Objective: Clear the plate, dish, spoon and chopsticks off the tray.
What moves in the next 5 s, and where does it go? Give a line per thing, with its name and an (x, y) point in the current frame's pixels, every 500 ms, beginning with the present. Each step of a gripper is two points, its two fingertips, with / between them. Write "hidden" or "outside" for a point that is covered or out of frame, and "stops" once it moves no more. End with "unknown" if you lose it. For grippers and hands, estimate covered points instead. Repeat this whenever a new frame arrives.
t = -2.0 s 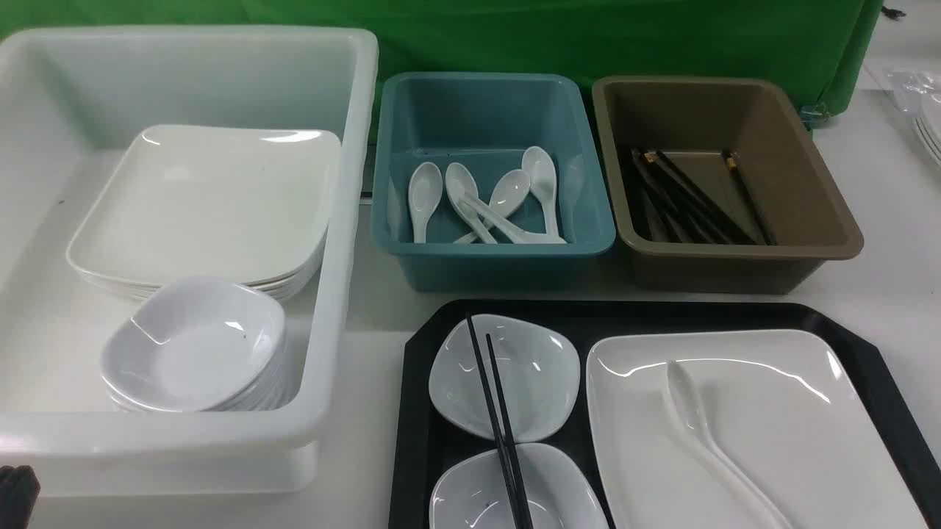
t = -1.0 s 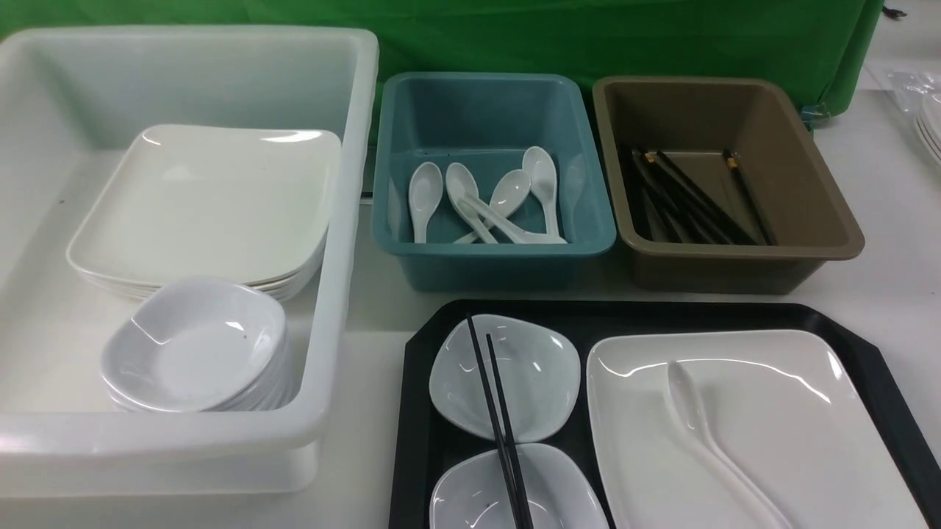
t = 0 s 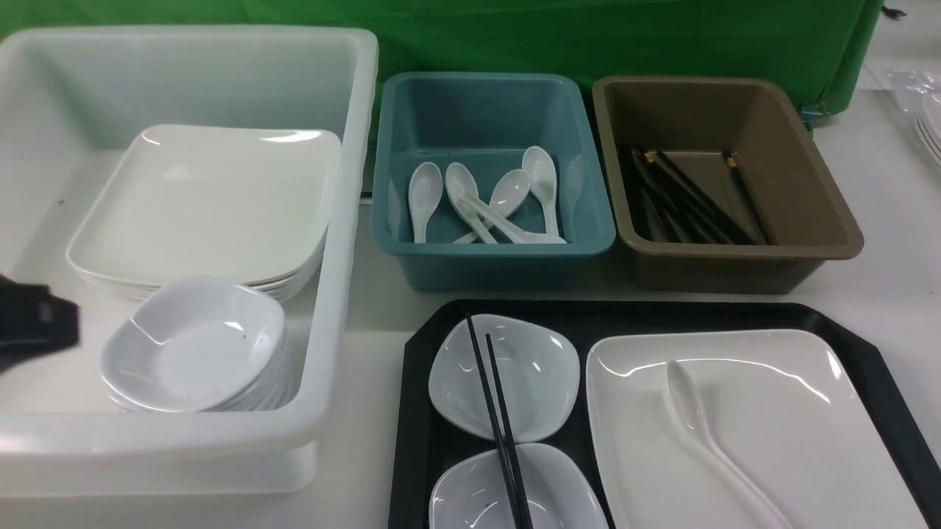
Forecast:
white soup spoon: (718, 441) (718, 441) (718, 441) (728, 397) (578, 97) (531, 209) (531, 209) hidden hidden hidden hidden
pair of black chopsticks: (504, 435) (504, 435) (504, 435) (504, 435) (504, 435) (504, 435) (504, 435) (504, 435) (504, 435) (493, 429) (481, 423)
robot's left gripper: (45, 319)/(47, 319) (243, 474)/(243, 474) (298, 475)/(298, 475) (299, 465)/(300, 466) (299, 449)/(300, 450) (361, 492)/(362, 493) (522, 494)/(537, 498) (491, 520)/outside (474, 373)/(528, 394) (212, 331)/(214, 331) (183, 362)/(185, 362)
robot's right gripper: outside (830, 416)/(847, 410) (705, 464)/(748, 442) (715, 431)/(723, 427) (558, 119)/(567, 118) (563, 136)/(584, 131) (808, 45)/(814, 43) (873, 160)/(892, 151) (819, 255)/(861, 239) (513, 454)/(569, 410) (462, 527)/(506, 490)

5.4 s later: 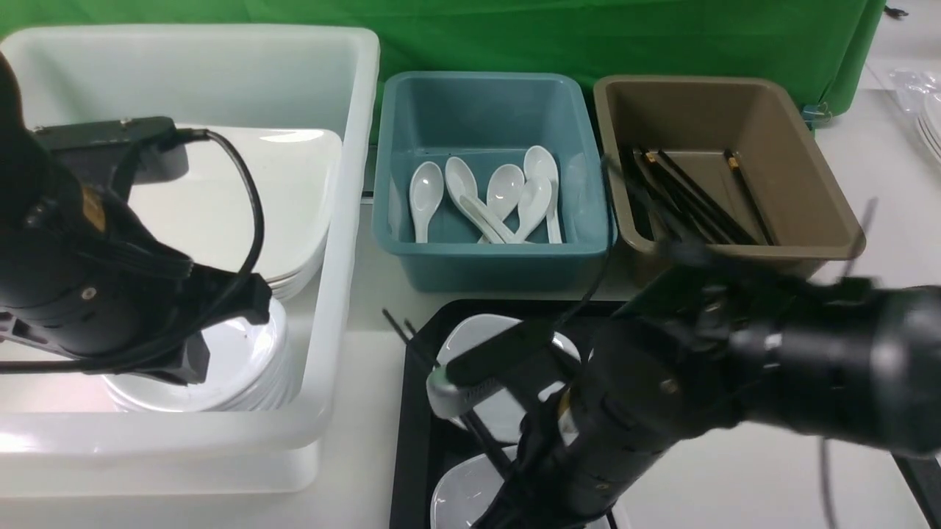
pair of black chopsticks: (472, 419) (744, 129) (726, 172) (709, 198) (701, 198) stops
small white dish: (518, 503) (518, 503) (518, 503) (518, 503) (518, 503) (518, 503) (518, 503) (523, 506) (497, 504) (483, 307) (226, 188)
robot's left gripper: (185, 360)/(186, 360) (280, 337)/(281, 337) (390, 423)/(391, 423) (399, 441)/(401, 442) (474, 387)/(475, 388) (465, 442)/(494, 466) (455, 446)/(499, 491) (457, 497)/(475, 512) (452, 459)/(454, 461) (484, 325)/(487, 326) (157, 179)/(160, 178)
robot's right gripper: (484, 495)/(493, 489) (733, 92)/(742, 91) (713, 98)/(720, 98) (722, 93)/(725, 92) outside outside outside outside outside outside outside

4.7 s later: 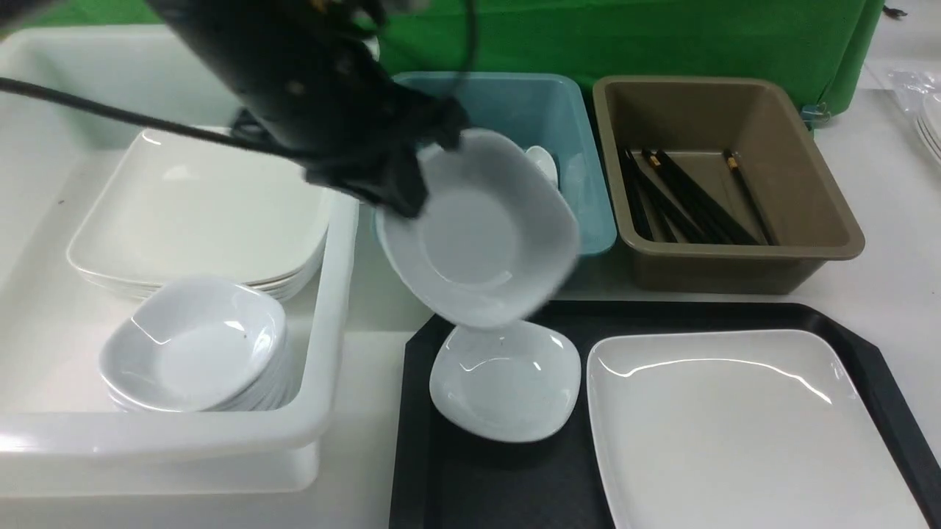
small white dish: (478, 228) (212, 236) (186, 333) (194, 342) stops
small white dish: (504, 378) (504, 378) (504, 378) (504, 378) (504, 378) (504, 378) (510, 385) (510, 386) (479, 318) (338, 193) (185, 267)
robot's left gripper: (417, 214)/(420, 214) (97, 261)/(99, 261) (29, 315)/(84, 305) (287, 180)/(314, 177) (490, 301)/(531, 317) (455, 292)/(515, 317) (465, 331)/(518, 355) (458, 367)/(475, 375) (464, 285)/(466, 286) (131, 58)/(134, 57) (112, 272)/(114, 272)

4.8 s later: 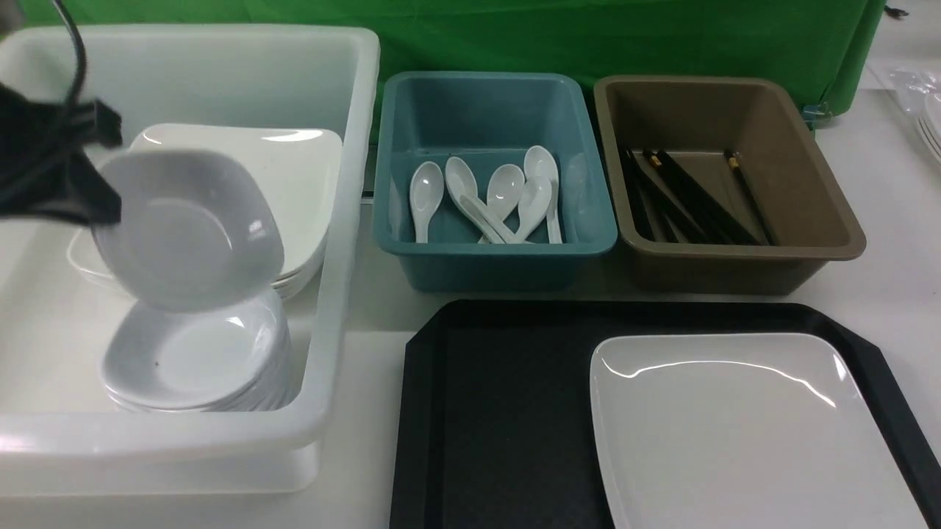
small white dish: (188, 229) (185, 311) (194, 336) (194, 336) (194, 336) hidden hidden hidden (194, 336) stops
large white square plate: (747, 445) (747, 445) (747, 445) (747, 445) (755, 444) (746, 444) (696, 448) (646, 453) (616, 455) (614, 452) (599, 440)
robot's left gripper: (102, 210)/(105, 210) (98, 277)/(102, 277) (66, 220)/(125, 231) (522, 412)/(525, 414) (594, 467)/(648, 487) (606, 454)/(613, 456) (489, 415)/(494, 416) (455, 446)/(484, 451) (461, 376)/(472, 380) (398, 252)/(399, 253) (287, 166)/(288, 166)
robot's right gripper: outside outside outside outside outside outside outside (935, 369)/outside (763, 347)/(814, 350) (690, 377)/(734, 375) (693, 368)/(711, 366)

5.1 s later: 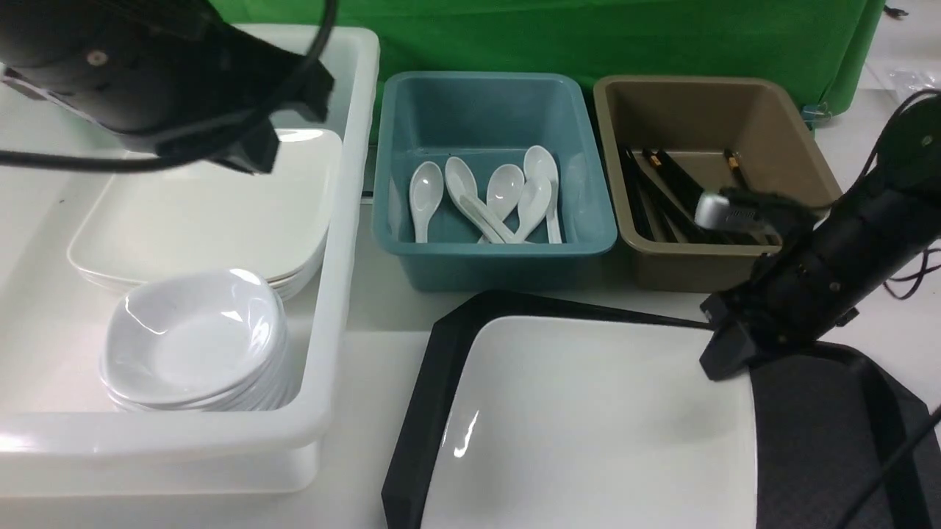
large white square plate: (595, 438) (644, 394) (615, 159) (329, 57) (274, 40) (227, 37) (212, 82) (200, 131) (204, 147) (213, 154) (223, 163)
robot's left gripper: (250, 147)/(252, 147) (78, 91)/(80, 91) outside outside outside outside outside outside stops
robot's right gripper: (703, 343)/(717, 342) (760, 240)/(765, 239) outside outside outside outside outside (297, 0)/outside (289, 30)/(312, 24) (289, 41)/(321, 33) (321, 48)/(359, 37)

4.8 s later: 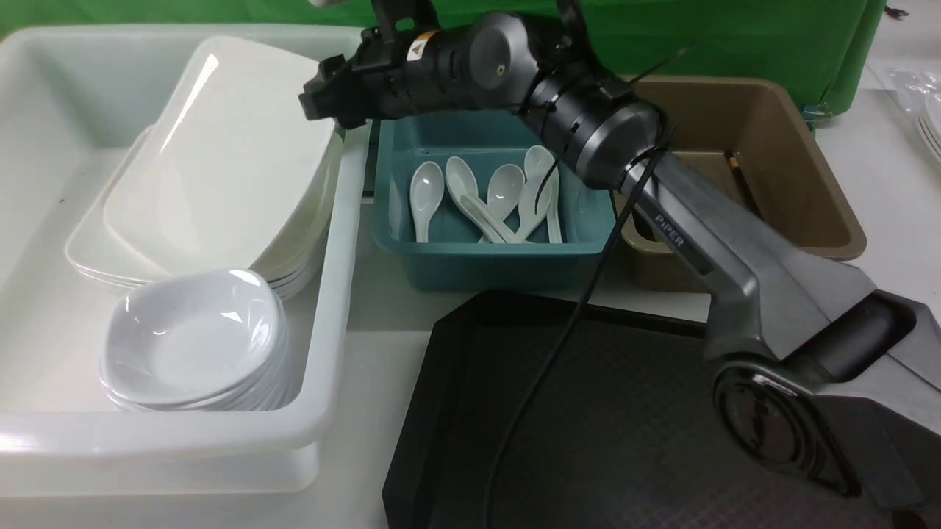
large white square plate: (222, 162) (225, 166) (226, 169) (226, 169) (227, 169) (228, 169) (228, 169) (228, 169) (222, 176) (212, 188) (201, 200)
robot's left gripper: outside outside outside (146, 181)/(147, 181) (144, 199)/(144, 199) (91, 237)/(92, 237) (225, 155)/(226, 155) (334, 134)/(335, 133) (333, 150)/(334, 150) (325, 126)/(326, 126) (248, 83)/(249, 83)
robot's right gripper: (303, 51)/(340, 40) (323, 45)/(362, 34) outside (423, 6)/(426, 5) stops

